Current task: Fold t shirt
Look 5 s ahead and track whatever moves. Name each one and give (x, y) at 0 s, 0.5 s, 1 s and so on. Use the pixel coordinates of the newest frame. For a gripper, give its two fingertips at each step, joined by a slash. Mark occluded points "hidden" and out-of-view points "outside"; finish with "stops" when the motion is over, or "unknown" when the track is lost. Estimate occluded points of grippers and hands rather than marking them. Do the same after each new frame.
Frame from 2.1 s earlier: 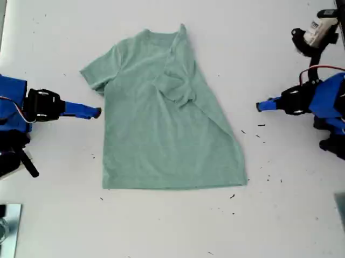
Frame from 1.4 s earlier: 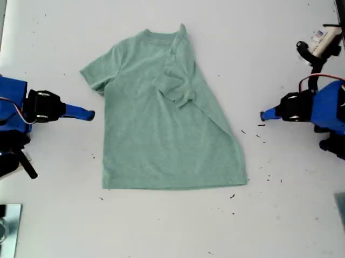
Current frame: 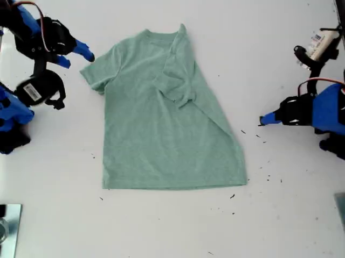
green t-shirt: (161, 117) (160, 117) (157, 116) (162, 117) (168, 122) stops
robot's left gripper: (80, 62)/(94, 58) (91, 81)/(104, 78) (98, 71)/(98, 71) (118, 49)/(118, 49) (166, 75)/(166, 75) (168, 74)/(180, 79) (115, 91)/(115, 91) (93, 109)/(93, 109) stops
robot's right gripper: (266, 120)/(265, 120) (266, 120)/(264, 120) (266, 121)/(264, 121) (266, 121)/(264, 121) (266, 121)/(264, 121) (266, 121)/(264, 121) (266, 120)/(264, 120) (267, 121)/(265, 121) (255, 124)/(236, 133) (260, 130)/(234, 143) (251, 144)/(230, 153)

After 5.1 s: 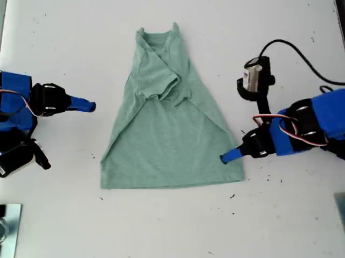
green t-shirt: (169, 123) (169, 123) (172, 124) (184, 127) (177, 126) (173, 126) stops
robot's left gripper: (93, 109)/(93, 109) (93, 109)/(93, 109) (93, 109)/(93, 109) (93, 109)/(93, 109) (94, 110)/(94, 110) (94, 110)/(94, 110) (93, 111)/(93, 111) (91, 115)/(91, 115) (109, 149)/(109, 149) (116, 162)/(134, 167) (121, 165)/(139, 169)
robot's right gripper: (250, 146)/(229, 155) (251, 146)/(229, 156) (239, 155)/(236, 156) (251, 150)/(250, 151) (211, 160)/(211, 161) (193, 166)/(180, 175) (249, 131)/(247, 132) (275, 126)/(274, 126) (272, 125)/(271, 125) (268, 124)/(267, 125) (268, 124)/(267, 124)

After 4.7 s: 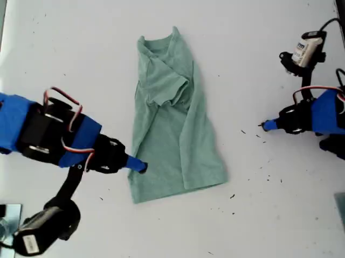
green t-shirt: (173, 126) (172, 126) (163, 126) (161, 125) (171, 125) (177, 127) (180, 127) stops
robot's left gripper: (118, 163)/(138, 169) (127, 169)/(140, 172) (120, 167)/(121, 167) (120, 157)/(121, 157) (172, 166)/(172, 166) (176, 164)/(176, 164) (196, 165)/(196, 165) (194, 166)/(206, 171) (146, 162)/(150, 163) (96, 149)/(96, 149) (100, 146)/(102, 146)

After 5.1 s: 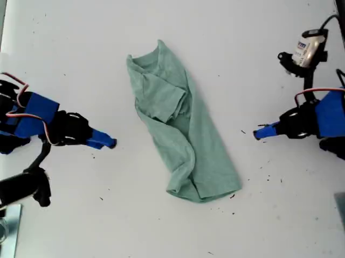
green t-shirt: (181, 127) (181, 127) (181, 127) (181, 127) (181, 130) (178, 140) (175, 118) (175, 91) (173, 84) stops
robot's left gripper: (107, 147)/(111, 147) (167, 179)/(182, 184) (169, 191)/(183, 197) (180, 192)/(192, 197) (183, 196)/(183, 196) (170, 247)/(170, 247) (171, 151)/(171, 152) (160, 80)/(179, 79) (115, 51)/(133, 43) (100, 106)/(107, 103) (92, 132)/(95, 132)
robot's right gripper: (267, 129)/(261, 131) (249, 140)/(232, 150) (240, 156)/(224, 165) (230, 167)/(224, 171) (218, 183)/(217, 184) (213, 205)/(212, 206) (187, 112)/(186, 113) (185, 57)/(164, 67) (202, 19)/(192, 22) (254, 40)/(243, 42) (271, 101)/(264, 100)

